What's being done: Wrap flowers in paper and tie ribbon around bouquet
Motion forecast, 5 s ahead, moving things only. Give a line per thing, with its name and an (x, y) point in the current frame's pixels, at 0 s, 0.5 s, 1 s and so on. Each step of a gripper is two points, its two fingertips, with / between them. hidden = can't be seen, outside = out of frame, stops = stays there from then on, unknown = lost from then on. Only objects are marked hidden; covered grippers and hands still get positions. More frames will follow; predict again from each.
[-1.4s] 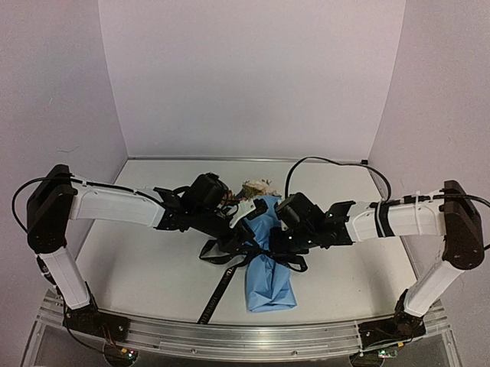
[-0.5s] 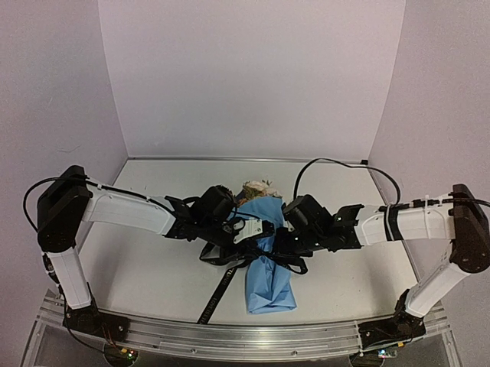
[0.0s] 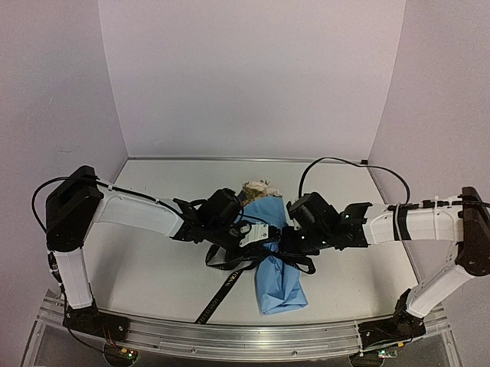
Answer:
flower bouquet in blue paper: (270, 245) (272, 244) (273, 244) (275, 243) (275, 242) (272, 240) (270, 238) (267, 235) stops
black lettered ribbon: (247, 266) (248, 265) (249, 265) (252, 264) (255, 263) (256, 262) (256, 260) stops
left gripper: (266, 252)/(263, 255) (266, 251)/(263, 254) (266, 250)/(263, 253) (266, 249)/(263, 252) (266, 249)/(263, 252) (263, 241)/(259, 245) (260, 229)/(252, 235) (256, 217)/(245, 225) (231, 224)/(219, 237) (222, 237)/(211, 254) (231, 245)/(224, 257)
right gripper: (279, 248)/(281, 252) (286, 248)/(287, 251) (292, 247)/(294, 250) (303, 244)/(304, 247) (316, 242)/(318, 245) (318, 243)/(321, 248) (313, 245)/(318, 251) (308, 247)/(315, 255) (298, 250)/(308, 261) (294, 253)/(306, 266) (295, 256)/(307, 268)

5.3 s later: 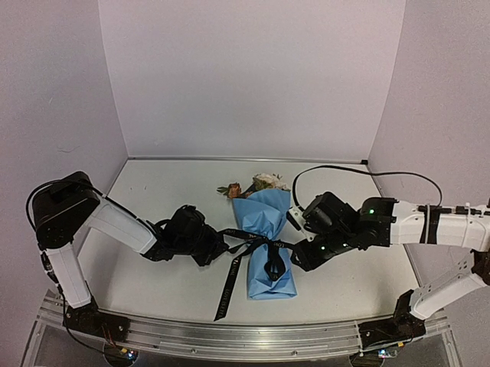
flower bouquet in blue paper: (266, 235) (265, 235) (263, 235) (259, 235) (257, 235) (255, 235) (249, 238) (246, 239) (243, 240) (243, 241) (242, 245)
black lettered ribbon: (253, 257) (251, 255) (248, 253) (245, 252) (243, 252) (241, 252) (234, 255) (232, 256) stops
left gripper: (228, 246)/(227, 248) (227, 239)/(225, 242) (225, 232)/(223, 235) (222, 227)/(220, 230) (226, 230)/(224, 232) (228, 232)/(227, 234) (225, 238)/(224, 240) (225, 241)/(223, 244) (223, 239)/(222, 242) (221, 240)/(219, 244) (204, 240)/(203, 243)
right gripper: (292, 258)/(305, 270) (279, 261)/(290, 274) (266, 264)/(276, 277) (257, 265)/(267, 279) (252, 267)/(260, 280) (248, 268)/(255, 281) (237, 270)/(243, 283) (232, 272)/(237, 285) (229, 274)/(234, 286) (232, 277)/(236, 283) (251, 272)/(253, 275)

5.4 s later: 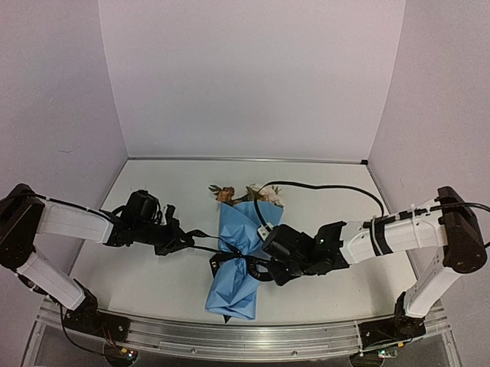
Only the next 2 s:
flower bouquet in blue paper: (240, 248) (241, 246) (244, 243) (249, 242) (252, 242)
black lettered ribbon: (232, 261) (232, 259) (233, 255) (240, 258) (243, 259)
left gripper: (194, 242)/(193, 245) (193, 239)/(192, 242) (196, 234)/(195, 237) (195, 197)/(193, 200) (194, 177)/(192, 180)
right gripper: (268, 266)/(269, 269) (273, 264)/(274, 268) (279, 260)/(281, 266) (289, 248)/(295, 260) (293, 242)/(302, 258)

